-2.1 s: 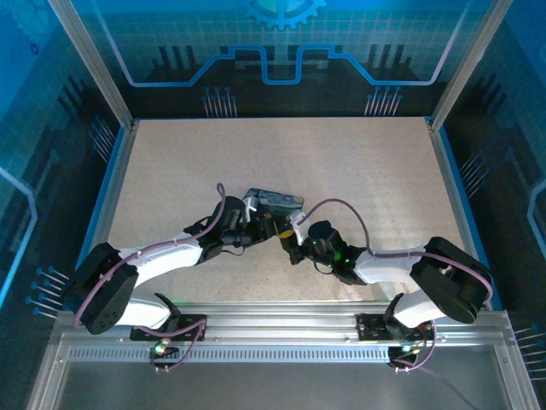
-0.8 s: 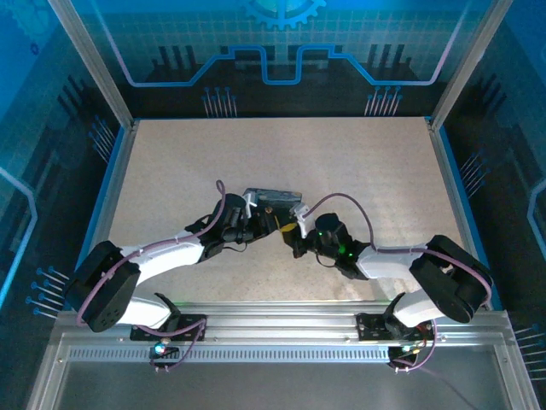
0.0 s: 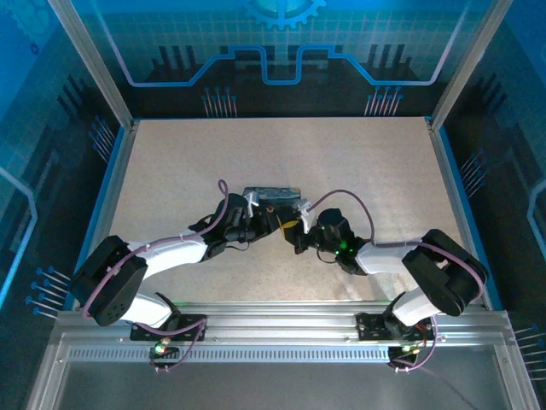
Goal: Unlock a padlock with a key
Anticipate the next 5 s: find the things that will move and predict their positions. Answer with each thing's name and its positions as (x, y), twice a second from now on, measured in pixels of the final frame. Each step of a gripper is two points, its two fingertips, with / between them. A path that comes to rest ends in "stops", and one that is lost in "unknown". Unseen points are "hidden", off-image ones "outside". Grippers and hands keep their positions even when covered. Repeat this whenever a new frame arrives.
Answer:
small blue padlock: (276, 219) (276, 223) (275, 229) (273, 232) stops
robot's left gripper: (274, 224)/(280, 222) (274, 226)/(281, 224) (272, 236)/(281, 232) (258, 233)/(271, 226) (255, 242)/(265, 234) (260, 243)/(268, 235) (266, 241)/(272, 234) (270, 237)/(271, 235) stops
robot's right gripper: (282, 226)/(282, 225) (282, 229)/(283, 229) (279, 238)/(279, 238) (279, 240)/(279, 240) (277, 243)/(277, 243) (274, 244)/(275, 245) (274, 244)/(274, 244) (275, 244)/(275, 244) (279, 242)/(284, 245) (291, 239)/(308, 232) (286, 259)/(300, 235)

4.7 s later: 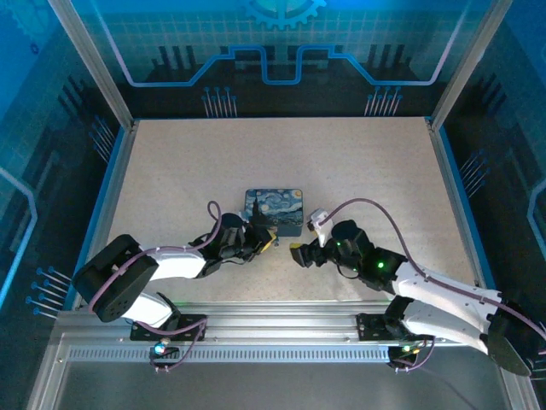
robot's right gripper: (292, 242)/(311, 228) (285, 263)/(296, 238) (278, 260)/(284, 241) (276, 253)/(280, 242) (277, 246)/(279, 242) (278, 243)/(278, 243) stops

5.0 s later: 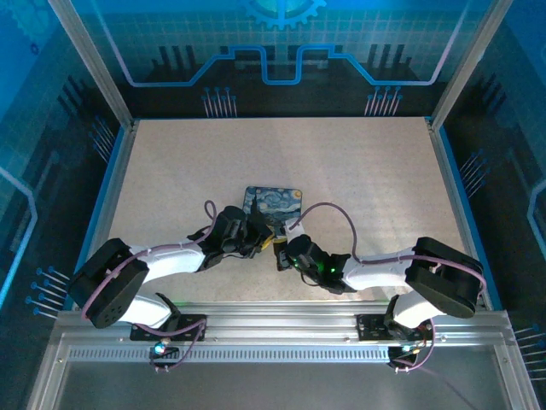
small silver key: (280, 239) (284, 241) (286, 243) (284, 247) (278, 251) stops
robot's left gripper: (270, 235)/(272, 232) (267, 238)/(273, 231) (250, 238)/(260, 227) (229, 233)/(243, 219) (226, 220)/(244, 208) (233, 220)/(248, 211) (233, 223)/(247, 214) (234, 232)/(247, 222) stops
robot's right gripper: (277, 241)/(277, 240) (284, 242)/(284, 242) (291, 244)/(292, 244) (289, 245)/(290, 246) (286, 246)/(291, 248) (282, 237)/(292, 238) (283, 225)/(294, 227) (280, 219)/(292, 218) (280, 220)/(292, 218) (281, 233)/(292, 231) (275, 236)/(283, 235)

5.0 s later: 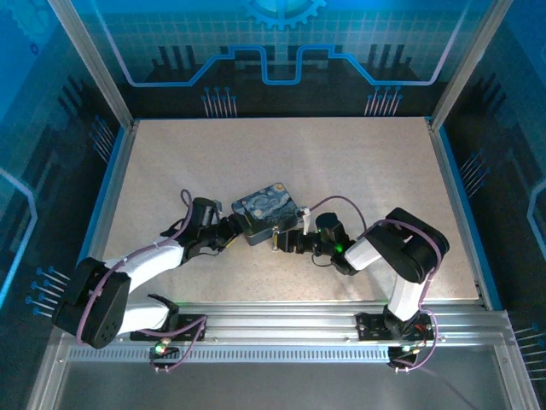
small blue padlock: (276, 242) (276, 241) (274, 241) (272, 242) (273, 241) (275, 239) (278, 235) (284, 233) (299, 237) (307, 247) (311, 258)
small silver key: (276, 250) (276, 249) (273, 249) (269, 249) (270, 248) (271, 245) (275, 240) (280, 239) (295, 243) (304, 255) (310, 267)
robot's left gripper: (233, 234)/(246, 224) (233, 234)/(246, 224) (233, 234)/(246, 224) (233, 234)/(246, 224) (233, 234)/(246, 224) (233, 234)/(246, 224) (233, 235)/(247, 224) (228, 236)/(244, 224) (215, 235)/(237, 223) (209, 237)/(233, 226) (209, 237)/(233, 226)
robot's right gripper: (274, 236)/(283, 235) (271, 234)/(278, 233) (272, 234)/(277, 234) (275, 236)/(277, 236) (277, 236)/(277, 236) (281, 233)/(281, 233) (284, 230)/(284, 230) (289, 229)/(289, 229) (303, 230)/(304, 230) (320, 255)/(320, 255) (324, 267)/(325, 267)

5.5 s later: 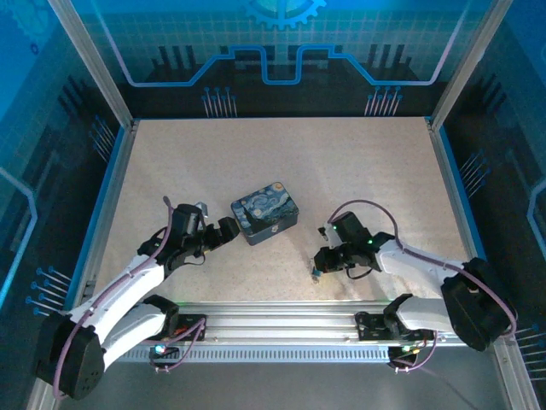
robot's left gripper: (210, 238)/(233, 227) (210, 238)/(234, 226) (210, 238)/(234, 227) (210, 232)/(234, 220) (194, 216)/(220, 204) (170, 204)/(201, 194) (167, 201)/(199, 197) (171, 200)/(202, 198) (177, 191)/(207, 193) (179, 188)/(208, 190) (175, 190)/(204, 189)
robot's right gripper: (316, 263)/(317, 263) (311, 262)/(313, 262) (311, 260)/(313, 260) (313, 247)/(319, 247) (337, 221)/(349, 222) (355, 206)/(383, 209) (361, 203)/(390, 204) (356, 192)/(385, 191) stops

